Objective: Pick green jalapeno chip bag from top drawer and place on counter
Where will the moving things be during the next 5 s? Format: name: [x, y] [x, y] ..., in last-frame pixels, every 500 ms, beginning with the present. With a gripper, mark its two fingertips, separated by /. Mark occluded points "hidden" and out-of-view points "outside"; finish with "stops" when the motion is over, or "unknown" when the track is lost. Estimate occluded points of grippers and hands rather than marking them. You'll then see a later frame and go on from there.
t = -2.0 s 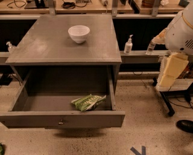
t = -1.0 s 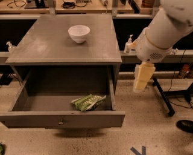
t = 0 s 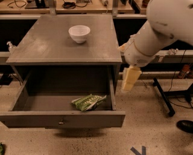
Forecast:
green jalapeno chip bag: [89, 103] [89, 103] [89, 103] [89, 103] [89, 103] [89, 103] [89, 103] [88, 103] [88, 104] [81, 99] [85, 94]
robot gripper: [118, 49]/[124, 91] [97, 59]/[103, 98] [86, 69]/[93, 100] [85, 75]/[95, 100] [84, 71]/[102, 103] [81, 74]/[101, 104] [78, 77]/[99, 106] [76, 82]/[96, 109] [76, 86]/[95, 110] [81, 92]/[88, 102] [86, 87]/[90, 94]

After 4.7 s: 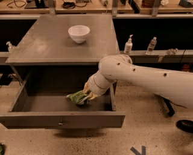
green jalapeno chip bag: [81, 97] [87, 92] [91, 78] [93, 60] [95, 42] [97, 29] [97, 30] [96, 39] [95, 45] [95, 48] [95, 48]
robot gripper: [84, 92]/[87, 100] [88, 85]/[91, 91] [91, 69]/[95, 75] [95, 49]/[97, 56] [98, 28]/[100, 38] [100, 14]/[102, 23] [100, 17]/[102, 25] [97, 27]/[99, 34] [95, 37]/[97, 43] [94, 42]/[96, 53] [92, 31]/[98, 64]

